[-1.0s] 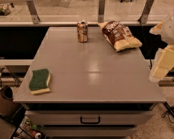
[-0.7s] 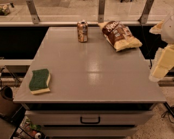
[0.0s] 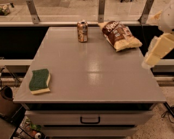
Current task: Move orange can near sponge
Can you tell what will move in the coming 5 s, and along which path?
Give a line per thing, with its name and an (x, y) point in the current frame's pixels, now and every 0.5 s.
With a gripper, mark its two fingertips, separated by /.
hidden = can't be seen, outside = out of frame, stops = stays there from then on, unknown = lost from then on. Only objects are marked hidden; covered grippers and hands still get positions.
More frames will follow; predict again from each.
robot gripper: (145, 66)/(147, 22) (129, 52)/(139, 15) (97, 36)/(123, 11) (107, 30)/(131, 1) (100, 38)/(122, 12) (87, 42)/(108, 21) (84, 37)/(105, 20) (81, 33)/(103, 18) (76, 31)/(98, 17) (74, 32)/(93, 21) (73, 32)/(89, 23)

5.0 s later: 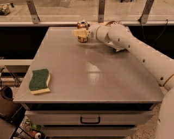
orange soda can: (83, 31) (82, 31) (81, 31) (82, 31) (82, 30) (81, 33) (81, 35) (78, 39) (70, 46) (65, 56) (61, 61)
robot gripper: (73, 32)/(89, 23) (75, 30)/(82, 26) (75, 30)/(81, 26) (75, 30)/(81, 26) (75, 30)/(81, 26) (74, 32)/(81, 27) (74, 35)/(80, 29) (70, 39)/(77, 33) (60, 46)/(69, 39) (55, 57)/(63, 48) (52, 63)/(60, 54)

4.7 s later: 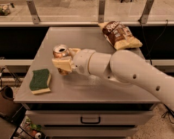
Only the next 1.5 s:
orange soda can: (63, 59) (61, 63) (59, 66) (57, 68)
robot gripper: (53, 61)/(61, 52) (51, 64)/(59, 55) (49, 68)/(57, 58) (47, 70)/(56, 60)

